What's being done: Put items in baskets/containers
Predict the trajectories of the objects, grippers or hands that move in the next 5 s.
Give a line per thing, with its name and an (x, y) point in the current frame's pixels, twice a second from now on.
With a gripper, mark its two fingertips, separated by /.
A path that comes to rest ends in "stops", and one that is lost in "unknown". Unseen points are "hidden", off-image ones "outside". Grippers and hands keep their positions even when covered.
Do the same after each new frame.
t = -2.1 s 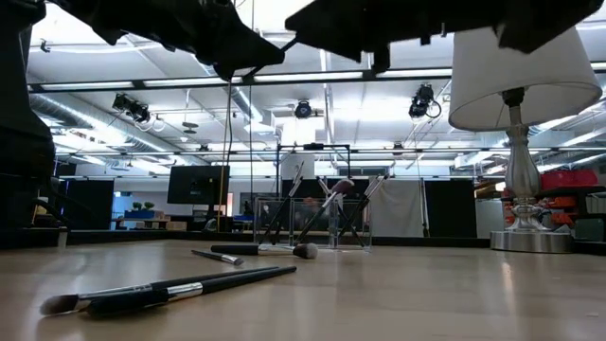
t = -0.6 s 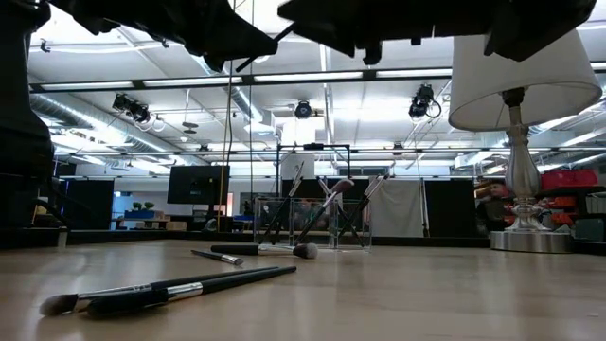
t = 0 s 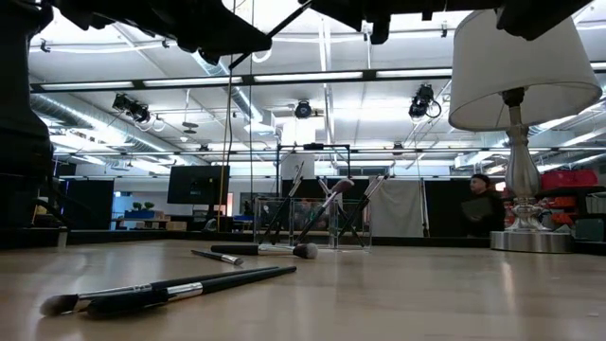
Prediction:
thin black makeup brush: (276, 31) (273, 27) (269, 22) (280, 56) (293, 91) (298, 90) (291, 139) (284, 185) (281, 208) stops
left gripper: (272, 41)/(269, 48) (272, 36)/(267, 44) (273, 33)/(265, 41) (261, 22)/(253, 30) (247, 13)/(240, 21) (244, 24)/(237, 30) (243, 31)/(236, 36) (242, 36)/(235, 40) (241, 40)/(234, 45) (231, 44)/(225, 49) (201, 92)/(194, 95)
right gripper: (299, 0)/(309, 6) (295, 0)/(302, 3) (292, 0)/(297, 0) (297, 41)/(302, 43) (304, 81)/(307, 85) (309, 74)/(312, 78) (302, 116)/(306, 121) (293, 148)/(298, 153) (286, 148)/(294, 152) (283, 82)/(289, 90) (273, 42)/(278, 66)

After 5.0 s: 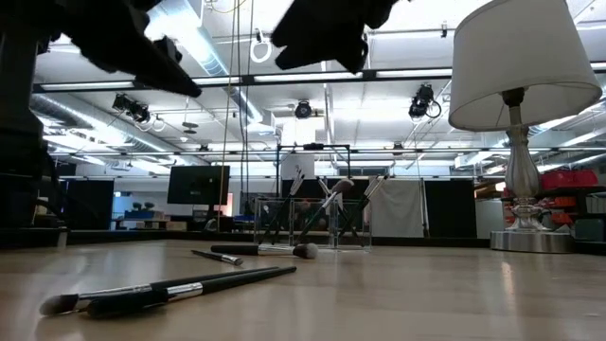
long makeup brush with tapered grey tip: (158, 287) (159, 287) (160, 287) (145, 285) (130, 283) (130, 283) (124, 293) (123, 295) (171, 285) (220, 279) (263, 278)
makeup brush with wide black bristles: (190, 289) (193, 288) (196, 286) (212, 279) (228, 273) (229, 272) (228, 277) (227, 278) (231, 276) (252, 272) (276, 268)
left gripper: (201, 92)/(194, 95) (162, 134)/(179, 140) (123, 176)/(164, 185) (138, 224)/(175, 224) (165, 263)/(194, 253) (170, 267)/(208, 249) (174, 235)/(211, 225) (149, 262)/(192, 253) (154, 281)/(179, 277) (196, 282)/(213, 278) (240, 281)/(252, 277)
right gripper: (273, 42)/(278, 66) (266, 145)/(267, 154) (260, 249)/(256, 242) (262, 269)/(258, 260) (266, 252)/(260, 241) (264, 186)/(255, 159) (249, 143)/(253, 159) (243, 124)/(251, 155) (242, 125)/(251, 154) (274, 199)/(274, 203) (311, 295)/(304, 278)

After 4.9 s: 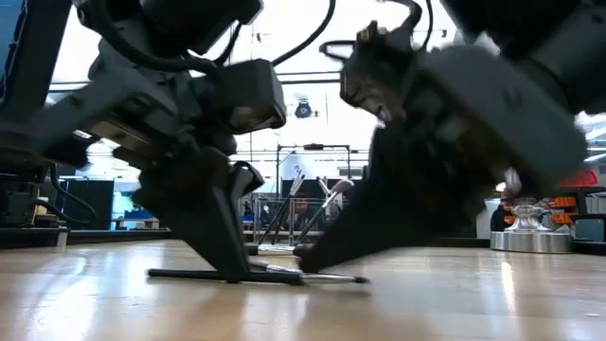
long makeup brush with tapered grey tip: (258, 277) (273, 278) (277, 278) (280, 279) (288, 280) (291, 280) (294, 272) (336, 145) (336, 152) (335, 159) (335, 166)
left gripper: (236, 281)/(248, 277) (250, 283)/(262, 277) (256, 283)/(267, 278) (260, 284)/(271, 278) (268, 285)/(280, 279) (260, 256)/(273, 252) (239, 207)/(252, 204) (207, 145)/(216, 140) (186, 181)/(195, 176) (164, 218)/(175, 212) (142, 254)/(154, 247)
right gripper: (306, 272)/(295, 252) (309, 292)/(303, 276) (326, 290)/(319, 276) (335, 292)/(328, 275) (332, 290)/(327, 274) (332, 287)/(327, 274) (332, 277)/(328, 266) (328, 147)/(329, 142) (334, 148)/(336, 145) (340, 150)/(343, 148) (346, 152)/(350, 152)

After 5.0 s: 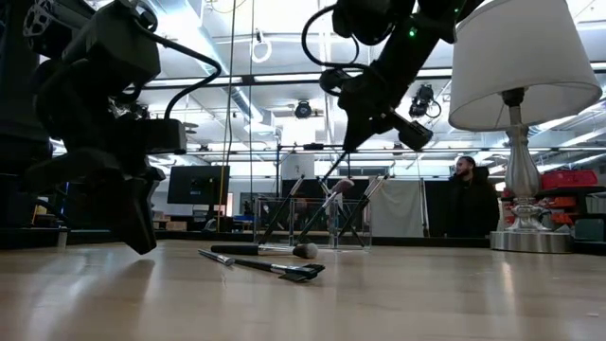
long makeup brush with tapered grey tip: (335, 166) (328, 184) (320, 203) hidden hidden hidden hidden hidden hidden hidden hidden
makeup brush with wide black bristles: (277, 268) (277, 268) (277, 268) (278, 268) (278, 268) (279, 267) (281, 264) (281, 262) (282, 261) (293, 244) (319, 203)
small angled makeup brush: (216, 257) (216, 257) (216, 257) (216, 257) (216, 257) (216, 257) (216, 257) (214, 257) (211, 257) (207, 257) (200, 257)
left gripper: (142, 254)/(154, 247) (144, 253)/(156, 246) (146, 252)/(158, 245) (157, 245)/(168, 238) (174, 233)/(184, 227) (192, 221)/(200, 216) (195, 219)/(203, 215) stops
right gripper: (346, 152)/(350, 152) (339, 157)/(338, 153) (332, 163)/(326, 154) (316, 188)/(309, 177) (295, 225)/(288, 216) (273, 263)/(267, 254) (276, 263)/(270, 255) (283, 266)/(277, 259) (284, 266)/(279, 259) (299, 246)/(296, 241) (328, 199)/(329, 197)

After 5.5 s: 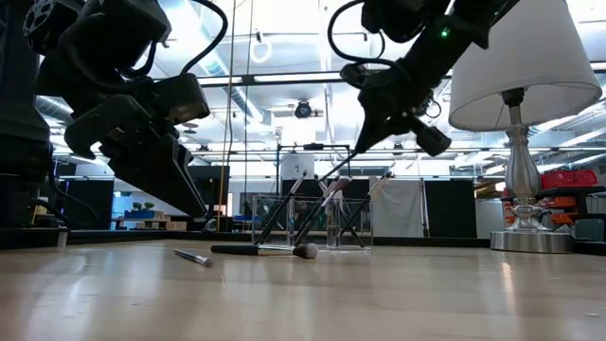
makeup brush with wide black bristles: (345, 162) (330, 179) (319, 193) (317, 198) (316, 202) (315, 204) (315, 204) (315, 204) hidden hidden hidden
small angled makeup brush: (193, 258) (193, 258) (193, 258) (193, 258) (193, 258) (193, 258) (193, 258) (195, 258) (202, 257) (208, 256) (211, 255)
left gripper: (197, 218)/(205, 212) (198, 218)/(207, 212) (198, 218)/(207, 212) (196, 219)/(204, 213) (193, 220)/(202, 215) (190, 222)/(198, 217) (185, 230)/(194, 225) (176, 260)/(190, 253) (183, 259)/(197, 254) (190, 258)/(203, 254) (196, 258)/(207, 255)
right gripper: (356, 152)/(362, 152) (343, 162)/(349, 164) (332, 168)/(336, 168) (326, 153)/(328, 147) (320, 138)/(319, 126) (290, 152)/(284, 138) (244, 182)/(234, 170) (192, 205)/(187, 193) (201, 218)/(196, 209) (209, 232)/(205, 225) (221, 250)/(213, 241)

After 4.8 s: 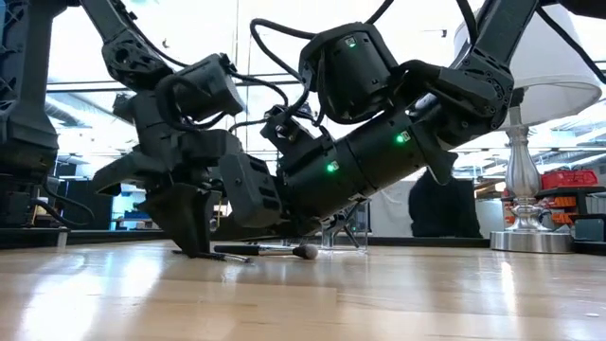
small angled makeup brush: (212, 256) (210, 255) (211, 256) (210, 257) (215, 257) (221, 258) (259, 228) (305, 191) (339, 165) (325, 188) (314, 206)
left gripper: (194, 258)/(206, 255) (197, 258)/(209, 255) (198, 259)/(210, 255) (196, 258)/(207, 254) (194, 249)/(205, 243) (192, 240)/(203, 233) (178, 234)/(190, 228) (161, 230)/(173, 223) (149, 226)/(161, 219) (155, 224)/(166, 217) (159, 223)/(169, 216)
right gripper: (214, 241)/(210, 234) (227, 259)/(215, 247) (230, 262)/(219, 249) (241, 262)/(237, 254) (244, 262)/(241, 254) (247, 262)/(245, 255) (280, 228)/(279, 223) (319, 185)/(321, 183) (348, 153)/(353, 153) (334, 164)/(343, 162) (323, 173)/(334, 169)

